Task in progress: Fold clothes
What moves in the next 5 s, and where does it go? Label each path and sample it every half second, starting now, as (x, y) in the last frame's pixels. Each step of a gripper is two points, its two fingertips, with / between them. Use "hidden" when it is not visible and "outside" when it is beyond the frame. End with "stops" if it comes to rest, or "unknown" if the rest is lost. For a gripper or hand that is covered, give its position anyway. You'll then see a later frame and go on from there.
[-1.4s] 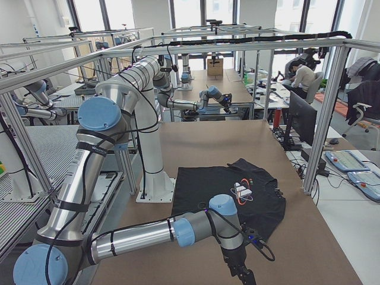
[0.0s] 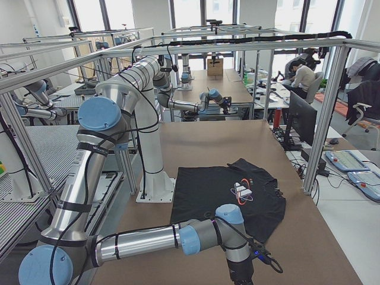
left gripper: (226, 115)/(229, 114) (228, 116)/(231, 115) (230, 117)/(233, 117) (233, 121)/(236, 120) (236, 127)/(239, 126) (240, 133)/(242, 132) (243, 139)/(245, 138) (245, 142)/(247, 141) stops
right gripper: outside outside outside (276, 281)/(286, 281) (275, 272)/(284, 271) (274, 263)/(281, 261) (272, 254)/(277, 252) (265, 248)/(270, 246) (264, 246)/(268, 244) (262, 243)/(266, 242) (261, 240)/(264, 239)

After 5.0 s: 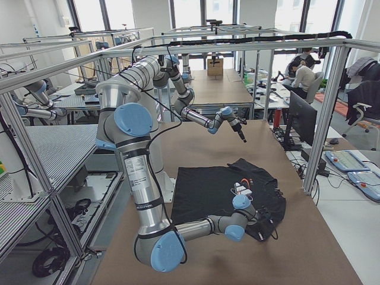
left gripper: (245, 142)/(247, 141) (245, 142)/(247, 141) (245, 142)/(247, 141) (245, 142)/(247, 141) (245, 142)/(247, 141) (245, 142)/(247, 141) (245, 143)/(247, 142) (245, 144)/(247, 142) (245, 144)/(247, 143) (242, 151)/(244, 150) (239, 158)/(242, 157)
right gripper: (261, 241)/(264, 240) (260, 226)/(262, 225) (259, 210)/(261, 209) (259, 197)/(260, 196) (258, 194)/(259, 193) (257, 191)/(258, 191) stops

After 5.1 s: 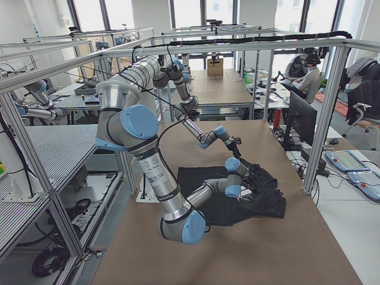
left gripper: (238, 160)/(241, 159) (239, 157)/(241, 156) (239, 155)/(241, 154) (241, 153)/(242, 153) (247, 158)/(248, 158) (255, 165)/(256, 165) (259, 170)/(262, 169) (251, 166)/(254, 164) (240, 160)/(243, 158) (231, 154)/(234, 153) (224, 151)/(228, 151)
right gripper: (257, 191)/(258, 191) (258, 192)/(259, 192) (258, 193)/(259, 193) (258, 194)/(259, 194) (258, 196)/(259, 196) (257, 198)/(258, 197) (255, 200)/(259, 198) (250, 199)/(255, 196) (245, 198)/(250, 195) (237, 199)/(242, 196) (218, 209)/(224, 207)

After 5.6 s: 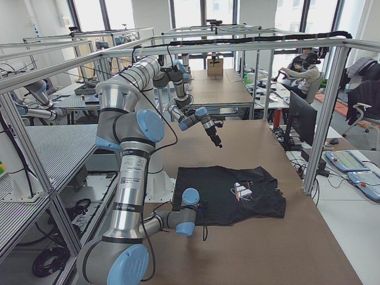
left gripper: (217, 147)/(221, 148) (217, 147)/(221, 148) (216, 147)/(221, 148) (216, 147)/(221, 148) (215, 147)/(220, 149) (205, 153)/(209, 155) (194, 159)/(197, 160) (184, 165)/(187, 165) (181, 166)/(183, 167) (178, 168)/(180, 168) (177, 168)/(179, 169)
right gripper: (198, 221)/(204, 219) (191, 221)/(197, 220) (184, 222)/(190, 220) (177, 222)/(183, 221) (175, 221)/(181, 220) (174, 222)/(179, 221) (174, 222)/(178, 222) (173, 223)/(177, 222) stops

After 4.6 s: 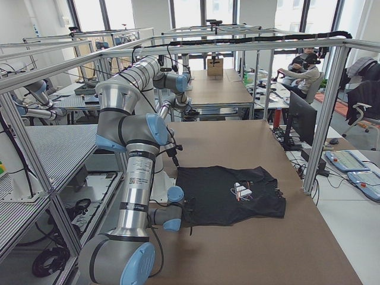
black printed T-shirt: (227, 195) (227, 195) (227, 195) (227, 195) (228, 194) (228, 193) (222, 191) (217, 190) (215, 191) (216, 191) (222, 191)
left gripper: (177, 168)/(179, 169) (178, 168)/(179, 169) (178, 169)/(179, 169) (178, 169)/(179, 169) (180, 165)/(182, 165) (183, 161)/(184, 161) (179, 153)/(180, 153) (179, 149)/(180, 149) (184, 147)/(185, 147) (192, 146)/(194, 146) (205, 144)/(206, 144)
right gripper: (172, 223)/(176, 223) (173, 223)/(175, 223) (173, 223)/(175, 223) (173, 223)/(175, 223) (175, 219)/(176, 218) (176, 214)/(177, 213) (175, 204)/(176, 204) (177, 202)/(179, 201) (183, 205)/(185, 204) (192, 206)/(193, 205) (204, 206)/(205, 205)

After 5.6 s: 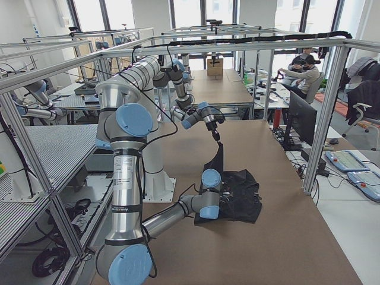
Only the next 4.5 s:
left gripper: (219, 142)/(220, 142) (226, 145)/(227, 145) (233, 147)/(234, 147) (236, 147)/(237, 147) (236, 146)/(237, 146) (235, 146)/(238, 146) stops
right gripper: (217, 206)/(218, 205) (227, 209)/(229, 208) (238, 212)/(239, 211) (244, 208)/(246, 208) (248, 202)/(249, 201) (248, 201)/(251, 199) (246, 201)/(252, 199) (239, 205)/(245, 203) (227, 211)/(233, 209) (215, 217)/(221, 215)

